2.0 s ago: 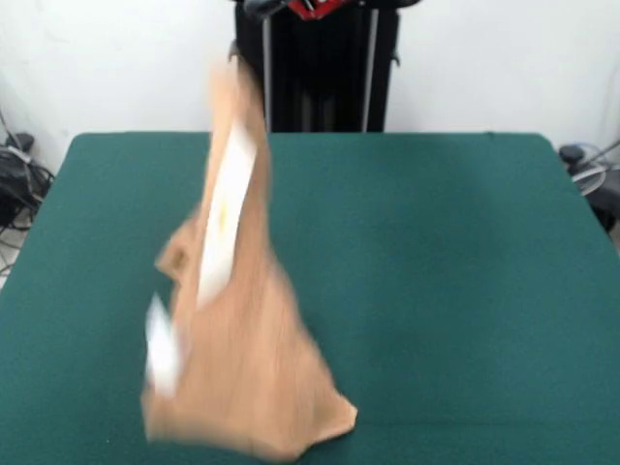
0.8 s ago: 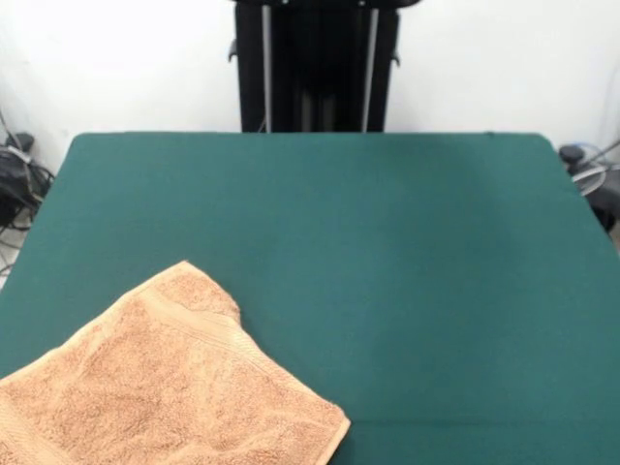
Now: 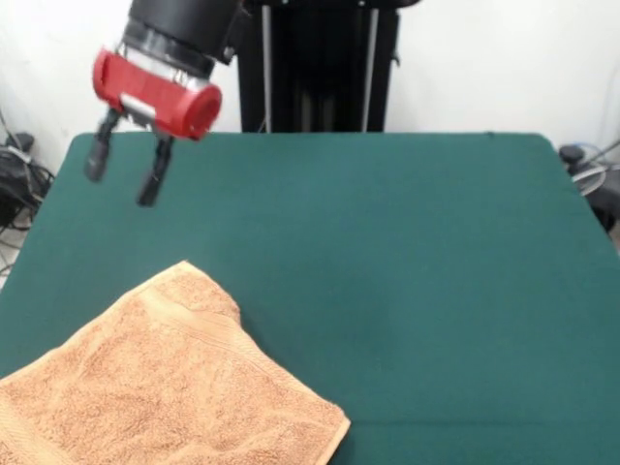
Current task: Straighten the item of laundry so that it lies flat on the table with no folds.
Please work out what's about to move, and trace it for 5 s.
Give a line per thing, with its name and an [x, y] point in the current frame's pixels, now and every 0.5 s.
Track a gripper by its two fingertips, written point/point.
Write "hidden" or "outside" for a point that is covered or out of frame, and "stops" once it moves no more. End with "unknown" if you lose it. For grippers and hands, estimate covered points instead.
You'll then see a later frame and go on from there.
gripper: [128, 185]/[89, 163] [228, 238]/[189, 227] [323, 250]/[278, 245] [366, 258]/[314, 254] [366, 301]/[307, 297] [278, 348]/[224, 339] [187, 358]/[143, 347] [197, 371]/[157, 361] [229, 380]/[192, 371] [248, 384]/[214, 375] [246, 388]/[212, 379]

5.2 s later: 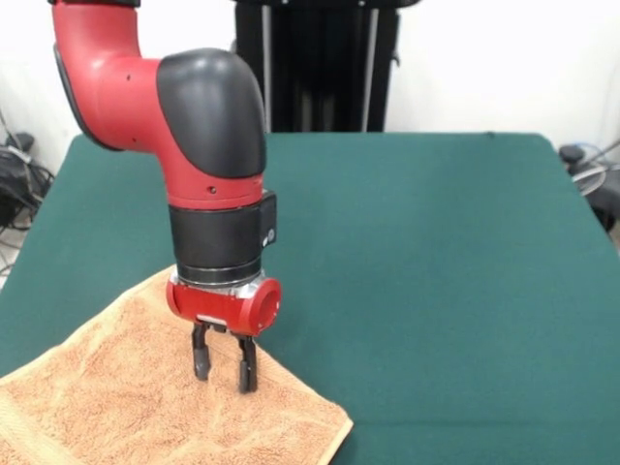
orange towel: [145, 397] [165, 385] [207, 350] [234, 322] [242, 314] stops
gripper: [246, 389]/[212, 380] [257, 375]/[223, 366] [294, 328]/[262, 320] [322, 283]/[292, 277] [339, 246]/[311, 239] [359, 220]/[332, 213] [383, 220]/[354, 212] [404, 220]/[369, 212] [387, 223]/[344, 214] [338, 233]/[293, 221] [319, 260]/[277, 247]

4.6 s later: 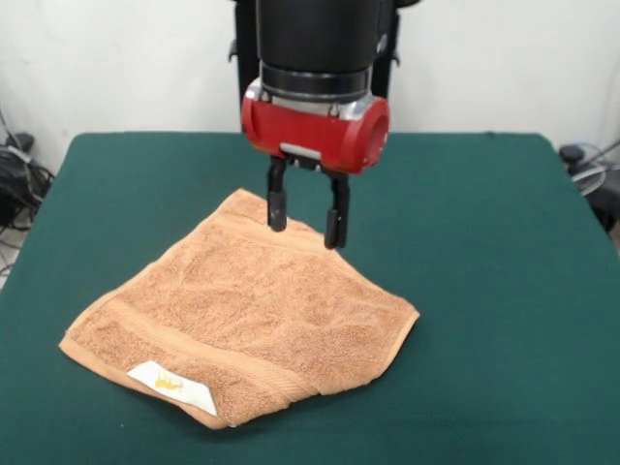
orange towel: [243, 312] [243, 312] [243, 312] [243, 312] [243, 313] [243, 314] [243, 315] [244, 320] [245, 320] [250, 319] [254, 319]
gripper: [331, 239]/[287, 227] [309, 268]/[268, 254] [253, 289]/[218, 272] [255, 305]/[225, 289] [289, 330]/[259, 316] [291, 350]/[262, 335] [291, 350]/[262, 336] [270, 345]/[270, 345] [271, 344]/[271, 344] [289, 336]/[289, 336] [335, 298]/[335, 298]

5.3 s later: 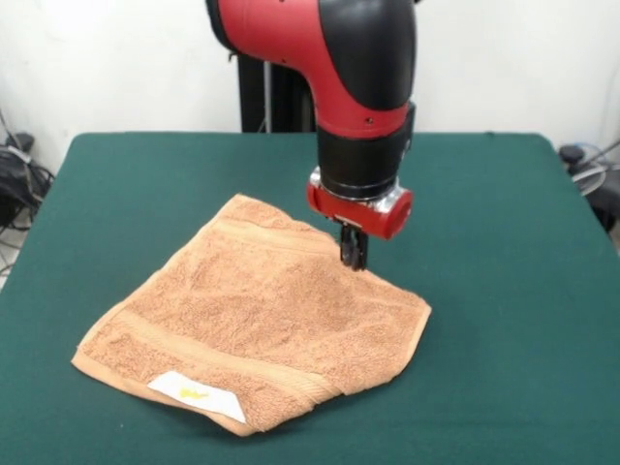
orange towel: [254, 319] [254, 319] [254, 329] [260, 354] [267, 377] [264, 376] [253, 367] [248, 363] [247, 363] [238, 365] [195, 366]
gripper: [354, 270]/[354, 270] [348, 281]/[348, 281] [330, 329]/[330, 329] [336, 363]/[336, 363] [345, 411]/[345, 411] [342, 412]/[342, 412] [322, 384]/[322, 384] [317, 379]/[317, 379] [316, 380]/[316, 380] [310, 383]/[310, 383] [265, 394]/[265, 394]

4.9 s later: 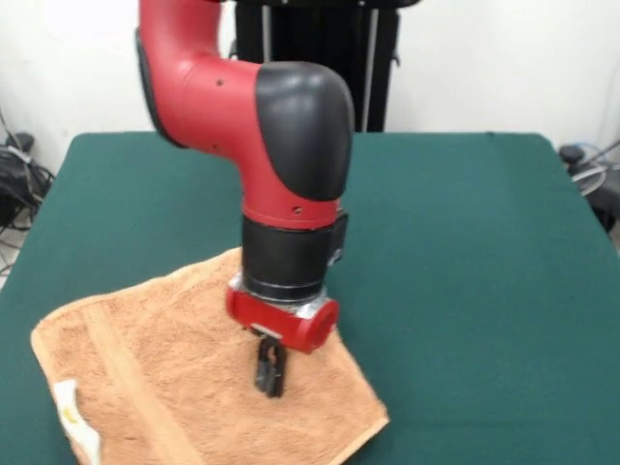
orange towel: [207, 366] [143, 365] [134, 366] [121, 363] [115, 361] [115, 361] [115, 361] [117, 361] [125, 360] stops
gripper: [273, 393]/[273, 393] [192, 402]/[192, 402] [178, 404]/[178, 404] [170, 403]/[170, 403] [109, 390]/[109, 390] [91, 373]/[91, 373] [118, 351]/[118, 351] [194, 337]/[194, 337] [246, 325]/[246, 325] [244, 336]/[244, 336] [245, 336]/[245, 336]

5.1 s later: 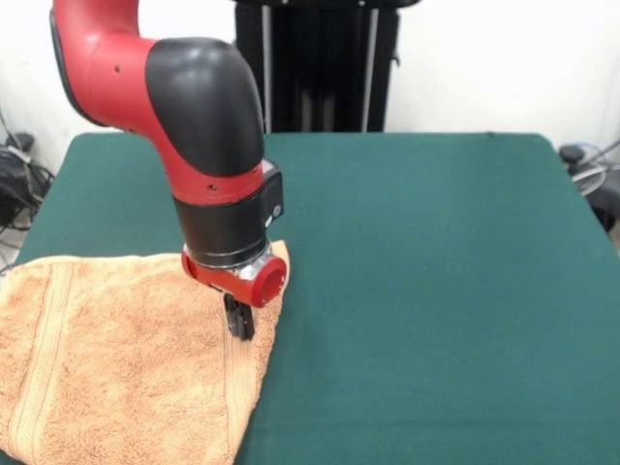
orange towel: [124, 361] [125, 360] [129, 358] [166, 349] [249, 329] [325, 312] [340, 308] stops
gripper: [245, 336]/[245, 336] [246, 335]/[246, 335] [249, 333]/[249, 333] [272, 326]/[272, 326] [349, 304]/[349, 304] [425, 277]/[425, 277] [502, 250]/[502, 250] [562, 220]/[562, 220] [545, 211]/[545, 211] [466, 269]/[466, 269] [436, 296]/[436, 296]

